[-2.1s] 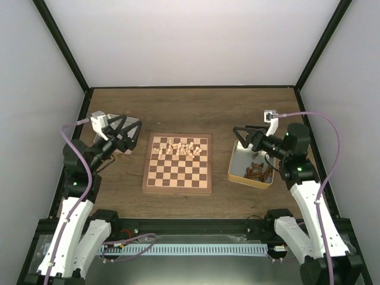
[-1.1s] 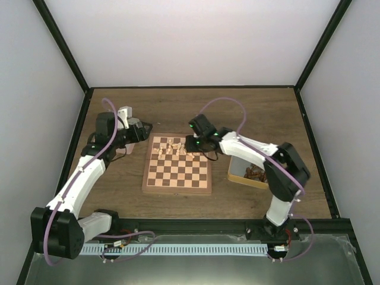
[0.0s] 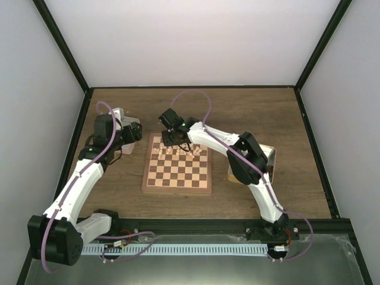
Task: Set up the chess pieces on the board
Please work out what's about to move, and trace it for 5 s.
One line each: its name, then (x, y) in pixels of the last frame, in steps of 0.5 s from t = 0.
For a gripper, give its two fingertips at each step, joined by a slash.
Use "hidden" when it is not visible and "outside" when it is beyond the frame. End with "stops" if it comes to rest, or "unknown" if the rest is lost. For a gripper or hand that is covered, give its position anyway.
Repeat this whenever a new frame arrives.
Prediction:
tall light wooden chess piece: (160, 155) (160, 155) (160, 155) (160, 155) (160, 155) hidden hidden (168, 156) (171, 155) stops
robot's left gripper: (125, 129)/(141, 125) (124, 129)/(141, 125) (124, 129)/(141, 125) (127, 129)/(142, 125) (144, 144)/(155, 143) (157, 156)/(164, 156) (157, 156)/(163, 156) (161, 158)/(163, 158) (170, 153)/(172, 154) (171, 156)/(173, 157) (171, 159)/(173, 159)
robot's right gripper: (168, 141)/(171, 140) (164, 137)/(167, 137) (161, 139)/(166, 138) (161, 130)/(171, 128) (179, 149)/(188, 148) (178, 149)/(186, 148) (178, 149)/(186, 148) (181, 145)/(189, 145) (175, 144)/(184, 145) (173, 147)/(178, 148) (173, 149)/(175, 149)

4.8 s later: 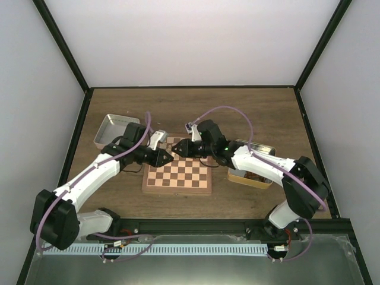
tall light wooden chess piece: (173, 156) (173, 157) (170, 161) (168, 164) stops
robot's left gripper: (171, 158)/(173, 159) (170, 161)/(172, 161) (167, 167)/(169, 167) (162, 164)/(171, 164) (167, 154)/(174, 155) (166, 148)/(171, 151) (164, 146)/(170, 149) (167, 148)/(170, 149) (168, 150)/(169, 153) (168, 150)/(169, 153) (137, 133)/(153, 141)
robot's right gripper: (172, 149)/(176, 149) (174, 151)/(176, 152) (180, 152)/(182, 152) (177, 151)/(178, 151) (165, 145)/(167, 146) (164, 142)/(166, 143) (165, 144)/(166, 144) (164, 144)/(167, 145) (165, 147)/(167, 147) (165, 148)/(166, 148) (164, 137)/(165, 136)

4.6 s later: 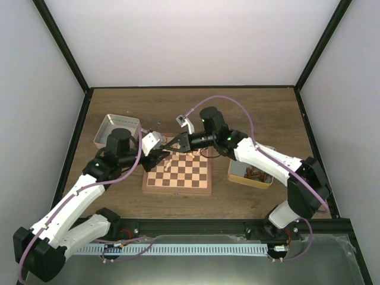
tall light wooden chess piece: (168, 165) (168, 165) (168, 165) (168, 165) (168, 165) (168, 165) (168, 165) (168, 165) hidden hidden (178, 160)
robot's left gripper: (166, 147)/(169, 153) (121, 128)/(140, 132) (99, 119)/(122, 119) (101, 119)/(124, 120) (104, 119)/(127, 119) (107, 118)/(129, 119) (118, 124)/(138, 125) (157, 160)/(167, 161) (164, 166)/(172, 168) (166, 168)/(169, 169) (171, 165)/(173, 166)
robot's right gripper: (165, 148)/(166, 148) (160, 137)/(162, 137) (149, 148)/(151, 147) (153, 144)/(155, 143) (155, 144)/(157, 142) (150, 144)/(158, 139) (166, 146)/(175, 144) (183, 152)/(190, 153) (185, 151)/(192, 152) stops

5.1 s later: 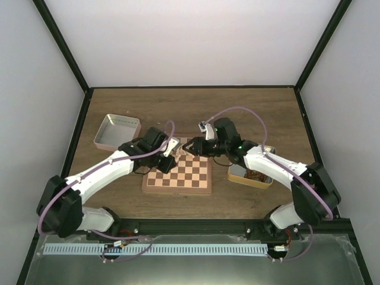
tall light wooden chess piece: (178, 160) (183, 154) (182, 152) (168, 141) (144, 119) (134, 110) (135, 110) (136, 110) (154, 120) (179, 136) (185, 144)
robot's left gripper: (173, 164)/(175, 165) (181, 156)/(183, 158) (181, 156)/(183, 158) (159, 138)/(161, 139) (135, 112)/(138, 112) (135, 112)/(137, 112) (135, 112)/(138, 112) (136, 113)/(139, 113) (149, 117)/(151, 118) (182, 140)/(184, 141) (185, 145)/(186, 147)
robot's right gripper: (183, 147)/(190, 149) (183, 147)/(188, 147) (184, 149)/(185, 149) (181, 139)/(183, 139) (162, 146)/(164, 145) (159, 144)/(161, 143) (160, 145)/(162, 143) (158, 145)/(163, 140) (168, 138)/(177, 133) (187, 131)/(194, 127) (184, 143)/(189, 142)

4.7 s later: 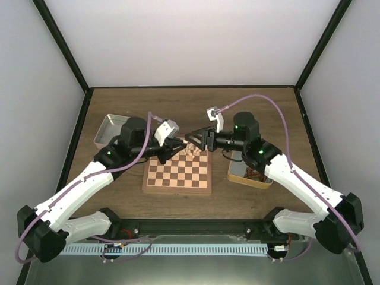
tall light wooden chess piece: (185, 142) (185, 146) (182, 146) (185, 131) (184, 128) (184, 128) (182, 127) (179, 125) hidden hidden (157, 139)
robot's left gripper: (185, 143)/(186, 145) (185, 147)/(186, 149) (182, 143)/(188, 153) (179, 129)/(186, 137) (181, 125)/(182, 129) (181, 127)/(182, 129) (181, 127)/(181, 128) (172, 125)/(174, 126) (151, 127)/(154, 128) (155, 135)/(157, 135) (155, 136)/(157, 136)
robot's right gripper: (186, 136)/(192, 133) (184, 145)/(187, 144) (183, 145)/(184, 145) (189, 127)/(189, 126) (186, 125)/(186, 125) (187, 124)/(187, 123) (186, 124)/(185, 123) (194, 121)/(198, 122) (203, 135)/(210, 139) (208, 135)/(216, 139) (208, 135)/(217, 139)

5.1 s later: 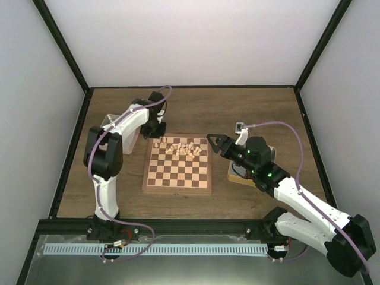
robot's left gripper: (155, 137)/(157, 137) (154, 137)/(157, 137) (154, 135)/(159, 136) (155, 137)/(157, 138) (153, 136)/(159, 137) (150, 122)/(158, 123) (140, 118)/(152, 119) (139, 113)/(151, 115) (139, 113)/(152, 114) (139, 113)/(152, 114) (145, 120)/(156, 121)
robot's right gripper: (208, 135)/(216, 139) (208, 136)/(216, 140) (207, 137)/(217, 141) (207, 137)/(217, 141) (207, 138)/(217, 141) (198, 139)/(208, 141) (192, 148)/(198, 147) (185, 150)/(192, 149) (186, 152)/(188, 151) (181, 147)/(182, 146) (179, 148)/(181, 148)

